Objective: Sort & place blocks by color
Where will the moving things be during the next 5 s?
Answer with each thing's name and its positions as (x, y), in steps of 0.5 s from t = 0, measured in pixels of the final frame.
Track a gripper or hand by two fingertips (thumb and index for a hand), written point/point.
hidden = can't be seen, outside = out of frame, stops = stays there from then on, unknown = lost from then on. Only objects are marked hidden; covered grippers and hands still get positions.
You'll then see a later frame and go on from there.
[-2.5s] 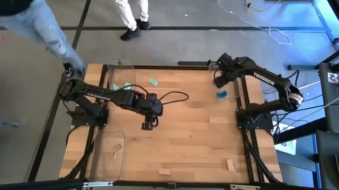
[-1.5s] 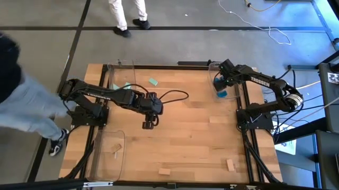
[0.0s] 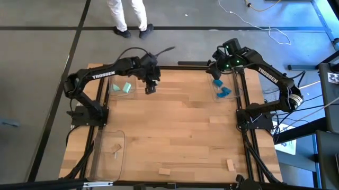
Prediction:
mint green block: (153, 81) hidden hidden (153, 81) (153, 81) (153, 81) (153, 81) (153, 81) (151, 81) (140, 79) (129, 78)
hand on the left: outside outside (139, 183)/(135, 177) (137, 181)/(134, 176) (137, 179)/(135, 172) (137, 178)/(136, 171) (137, 177)/(136, 170) (137, 181)/(136, 175) (138, 185)/(136, 179) outside outside
robot's left gripper: (156, 79)/(157, 84) (157, 83)/(157, 87) (158, 79)/(158, 84) (157, 76)/(158, 80) (156, 77)/(156, 84) (155, 80)/(154, 87) (154, 81)/(153, 88) (154, 83)/(154, 88) (155, 84)/(155, 88) (151, 69)/(152, 72) (132, 64)/(135, 66)

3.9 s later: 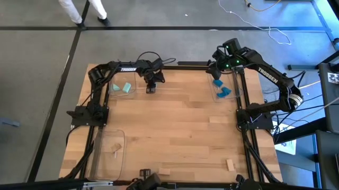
mint green block: (153, 81) (142, 80) (131, 78) (122, 78) (123, 82) stops
robot's left gripper: (154, 85)/(154, 88) (154, 73)/(155, 76) (135, 63)/(137, 66) (122, 78)/(125, 80) (124, 79)/(127, 82) (125, 80)/(129, 83) (137, 77)/(140, 82) (143, 95)/(144, 101) (138, 109)/(136, 116) (125, 116)/(122, 123) (122, 117)/(118, 124)
robot's right gripper: (206, 72)/(209, 67) (206, 72)/(209, 67) (206, 72)/(209, 67) (206, 72)/(209, 67) (206, 72)/(209, 67) (206, 72)/(209, 67) (205, 70)/(208, 65) (204, 87)/(203, 82) (196, 118)/(192, 110) (178, 149)/(175, 141) (170, 170)/(167, 161)

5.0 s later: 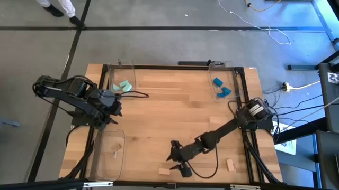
plain wooden block: (164, 172) (164, 171) (163, 170) (163, 170) (161, 164) (149, 135) (142, 117) (137, 107) (133, 103) stops
robot's left gripper: (122, 117)/(118, 124) (121, 117)/(117, 123) (121, 116)/(118, 123) (121, 116)/(118, 123) (122, 115)/(118, 122) (121, 115)/(118, 122) (125, 105)/(126, 112) (122, 97)/(125, 102) (120, 99)/(123, 102) (123, 100)/(125, 103) (126, 101)/(129, 104)
robot's right gripper: (170, 170)/(167, 161) (168, 175)/(165, 167) (167, 176)/(165, 168) (166, 170)/(164, 164) (164, 163)/(163, 159) (153, 139)/(152, 135) (139, 115)/(139, 110) (139, 106)/(140, 101) (134, 104)/(135, 99) stops

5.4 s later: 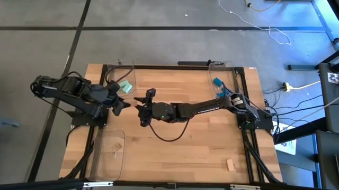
plain wooden block: (132, 102) (131, 102) (125, 101) (111, 105) (106, 123) (102, 141) (104, 148) (104, 152) (103, 153) (101, 155) (101, 155)
robot's left gripper: (128, 102)/(130, 105) (128, 103)/(130, 105) (121, 102)/(122, 105) (110, 107)/(110, 111) (101, 120)/(100, 124) (100, 137)/(98, 141) (105, 148)/(104, 151) (106, 147)/(104, 152) (110, 137)/(108, 143) (115, 128)/(113, 135) (118, 123)/(117, 129)
robot's right gripper: (133, 103)/(134, 98) (133, 103)/(134, 97) (131, 103)/(133, 95) (137, 95)/(139, 87) (144, 90)/(148, 82) (159, 90)/(165, 82) (163, 96)/(169, 88) (168, 100)/(175, 93) (175, 112)/(183, 105) (191, 121)/(194, 115) (211, 128)/(214, 123)

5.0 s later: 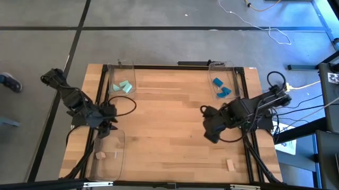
robot's left gripper: (118, 123)/(117, 129) (120, 119)/(121, 125) (121, 117)/(122, 123) (121, 117)/(122, 123) (121, 117)/(122, 123) (121, 117)/(122, 123) (121, 117)/(122, 123) (121, 117)/(122, 123) (122, 119)/(125, 123) (123, 119)/(127, 121) (128, 103)/(132, 106)
robot's right gripper: (211, 128)/(214, 123) (228, 146)/(232, 143) (227, 157)/(233, 155) (228, 161)/(232, 160) (230, 163)/(235, 162) (228, 166)/(235, 164) (227, 167)/(233, 165) (225, 164)/(230, 162) (206, 154)/(210, 152) (186, 131)/(188, 127) (171, 108)/(172, 104)

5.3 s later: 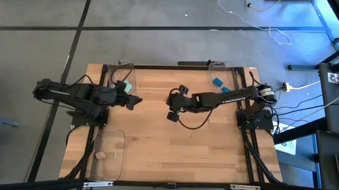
plain wooden block: (167, 99) (165, 98) (165, 97) (165, 97) (164, 98) (161, 99) (160, 99) hidden hidden hidden hidden
robot's left gripper: (138, 98)/(142, 100) (158, 95)/(161, 99) (160, 93)/(163, 97) (164, 96)/(167, 99) (165, 95)/(166, 97) (164, 95)/(164, 96) (155, 94)/(156, 95) (133, 111)/(134, 112) (108, 141)/(108, 142) (111, 151)/(111, 153) (112, 150)/(112, 154)
robot's right gripper: (167, 103)/(169, 99) (166, 100)/(167, 96) (165, 100)/(167, 95) (164, 100)/(166, 95) (164, 100)/(165, 96) (164, 101)/(165, 97) (163, 103)/(164, 99) (163, 97)/(164, 94) (164, 97)/(164, 97) (165, 97)/(165, 97) (167, 98)/(167, 98)

